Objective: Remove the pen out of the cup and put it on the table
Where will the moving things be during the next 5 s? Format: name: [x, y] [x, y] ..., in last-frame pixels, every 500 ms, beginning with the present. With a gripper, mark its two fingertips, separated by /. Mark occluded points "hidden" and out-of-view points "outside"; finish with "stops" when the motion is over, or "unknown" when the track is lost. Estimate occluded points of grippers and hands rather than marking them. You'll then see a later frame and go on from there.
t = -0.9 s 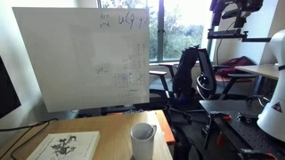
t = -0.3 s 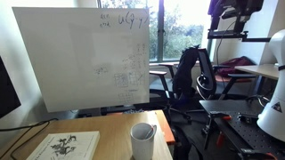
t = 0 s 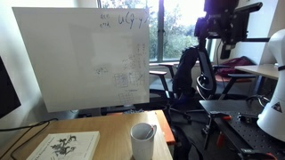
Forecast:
orange-capped pen: [147, 138] [147, 138] [147, 138] [147, 138] [146, 138] [146, 138] [146, 139] [145, 136] [147, 111] [142, 97] [135, 106]
gripper: [201, 53]/[222, 59] [175, 92]/[191, 105] [158, 112]/[164, 120] [149, 122]/[152, 128] [145, 125]/[148, 131] [146, 128]/[148, 133] [149, 128]/[150, 131] [149, 126]/[150, 128] [152, 98]/[154, 99] [152, 84]/[153, 86] [142, 100]/[142, 102]

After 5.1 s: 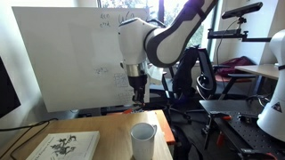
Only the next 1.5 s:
orange-capped pen: [133, 109] [135, 119] [137, 122] [139, 121]
gripper: [141, 104]/[141, 106] [143, 116]/[142, 118] [144, 116]/[142, 122] [143, 100]/[138, 111]

